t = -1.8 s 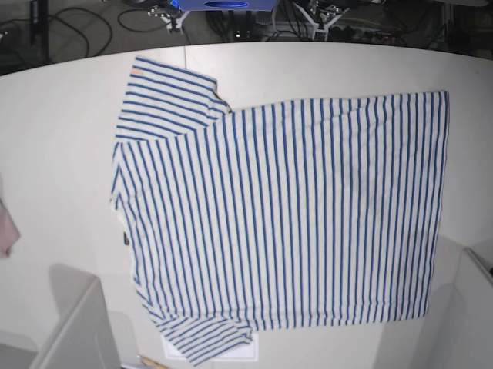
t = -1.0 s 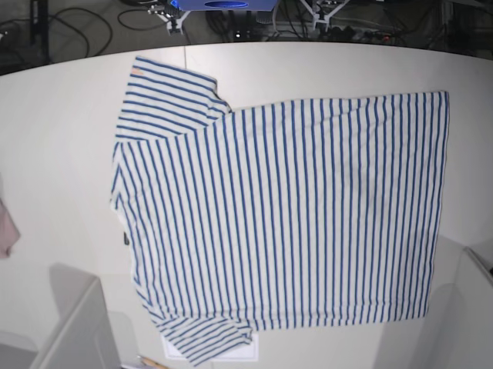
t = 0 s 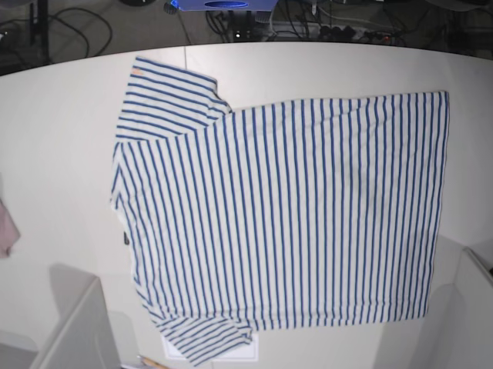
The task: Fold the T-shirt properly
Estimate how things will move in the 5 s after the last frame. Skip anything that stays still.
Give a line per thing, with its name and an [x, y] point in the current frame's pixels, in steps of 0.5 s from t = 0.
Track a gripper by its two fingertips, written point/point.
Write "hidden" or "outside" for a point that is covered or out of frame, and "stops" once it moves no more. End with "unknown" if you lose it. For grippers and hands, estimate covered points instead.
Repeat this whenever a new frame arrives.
robot's left gripper: outside outside [402, 17]/[402, 17] [419, 53]/[419, 53] [438, 84]/[407, 87] [463, 83]/[437, 88] [476, 83]/[450, 86] [472, 80]/[449, 87] [465, 77]/[446, 87] [453, 91]/[438, 103] [438, 101]/[427, 109]
robot's right gripper: outside outside [99, 27]/[98, 27] [98, 80]/[97, 80] [110, 106]/[100, 101] [113, 109]/[103, 100] [136, 100]/[126, 93] [149, 103]/[141, 96] [144, 96]/[144, 96] stops

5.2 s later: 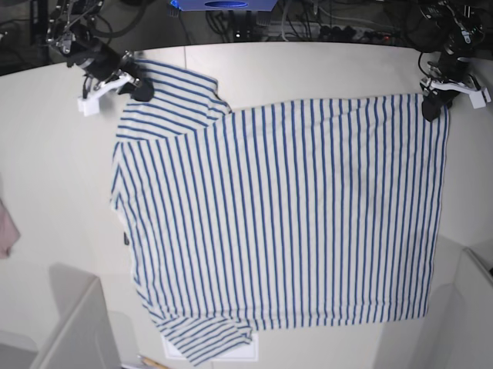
blue and white striped T-shirt: [276, 212] [276, 212] [280, 191] [280, 188] [280, 193] [282, 212] [282, 218] [282, 224] stops
robot's left gripper: [437, 106]/[426, 114] [431, 106]/[430, 106] [441, 83]/[440, 83] [452, 97]/[450, 97] [449, 123]/[447, 123] [454, 148]/[452, 148] [457, 155]/[455, 156] [456, 172]/[454, 173] [446, 179]/[445, 179] [443, 183]/[441, 184] [451, 190]/[436, 197]
robot's right gripper: [144, 96]/[144, 96] [144, 96]/[144, 96] [141, 70]/[141, 70] [140, 90]/[140, 90] [147, 125]/[146, 125] [145, 161]/[144, 161] [148, 186]/[148, 186] [151, 204]/[151, 204] [145, 215]/[144, 215] [149, 219]/[149, 219] [146, 228]/[137, 217]

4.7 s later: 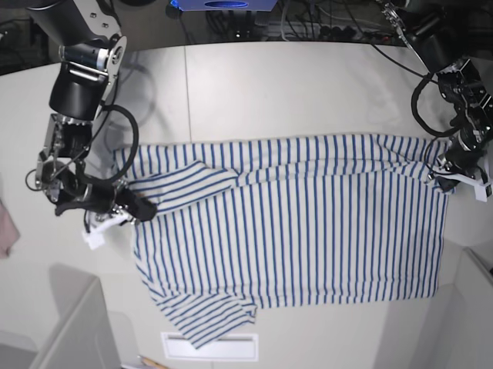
blue and white striped T-shirt: [283, 228] [283, 228] [283, 228] [283, 228] [283, 228] [283, 228] [283, 228] [283, 228] [286, 240] [289, 221] [288, 191]
robot's left gripper: [443, 186]/[441, 187] [463, 201]/[443, 212] [483, 143]/[465, 154] [474, 121]/[456, 132] [459, 131]/[444, 146] [445, 152]/[432, 167] [442, 153]/[437, 159] [441, 154]/[440, 155] [465, 185]/[464, 186] [463, 148]/[462, 149] [455, 107]/[454, 108]
robot's right gripper: [149, 220]/[149, 219] [126, 230]/[119, 218] [104, 167]/[98, 153] [130, 157]/[123, 137] [128, 169]/[122, 149] [128, 169]/[122, 149] [127, 162]/[122, 149] [124, 157]/[123, 155] [114, 187]/[114, 185] [114, 165]/[114, 163] [115, 116]/[115, 114]

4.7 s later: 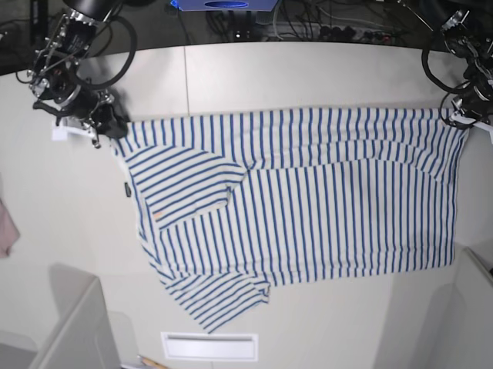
blue and white striped T-shirt: [289, 202] [287, 183] [284, 164] [283, 154] stops
robot's left gripper: [457, 125]/[456, 126] [454, 97]/[452, 98] [453, 85]/[452, 85] [453, 74]/[451, 74] [456, 72]/[450, 75] outside/[484, 107] [469, 148]/[469, 148] [479, 144]/[479, 144] [478, 141]/[478, 141] [478, 142]/[477, 142] [478, 147]/[477, 148]
robot's right gripper: [116, 138]/[116, 136] [110, 113]/[110, 111] [112, 76]/[112, 75] [111, 76]/[110, 74] [117, 75]/[114, 67] [76, 115]/[73, 102] [105, 194]/[97, 184] [127, 254]/[110, 241] [158, 261]/[138, 249] [176, 260]/[153, 252] [176, 257]/[162, 252]

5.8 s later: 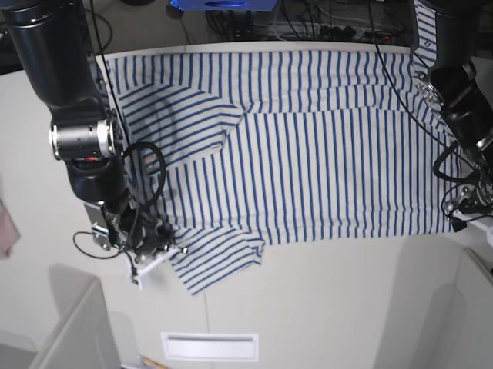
blue and white striped T-shirt: [283, 152] [283, 152] [283, 152] [283, 152] [283, 151] [284, 149] [283, 138] [280, 126] [278, 121] [276, 117] [276, 116]
robot's left gripper: [480, 210]/[453, 222] [460, 214]/[434, 227] [451, 215]/[426, 228] [442, 217]/[441, 218] [450, 222]/[449, 222] [452, 216]/[451, 216] [465, 191]/[464, 191] [459, 163]/[458, 163] [453, 149]/[452, 149] [453, 142]/[452, 142] [452, 138]/[451, 138]
robot's right gripper: [168, 252]/[168, 251] [166, 252]/[165, 252] [163, 251]/[162, 251] [164, 254]/[163, 254] [161, 253]/[161, 253] [143, 259]/[143, 259] [129, 234]/[128, 234] [129, 204]/[128, 204] [126, 188]/[125, 188] [128, 156]/[127, 156] [136, 172]/[114, 169]

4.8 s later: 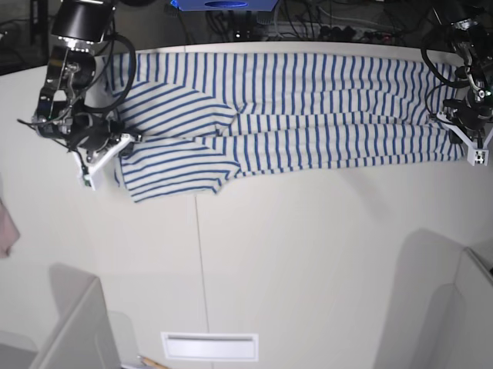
blue and white striped T-shirt: [276, 116] [276, 116] [276, 116] [276, 115] [276, 115] [276, 115] [276, 115] [277, 125] [280, 151] stops
robot's left gripper: [452, 138]/[451, 138] [452, 139]/[451, 139] [452, 139]/[451, 139] [452, 139]/[451, 139] [452, 139]/[451, 139] [445, 130]/[444, 130] [464, 144]/[448, 142] [435, 125]/[435, 125] [432, 161]/[432, 161] [461, 159]/[461, 159] [473, 146]/[442, 157]
robot's right gripper: [128, 155]/[126, 154] [140, 203]/[118, 200] [149, 207]/[128, 204] [134, 214]/[133, 214] [123, 165]/[123, 165] [136, 133]/[135, 133] [141, 128]/[126, 126] [161, 130]/[161, 130] [157, 167]/[157, 167] [158, 154]/[158, 154] [159, 138]/[159, 138]

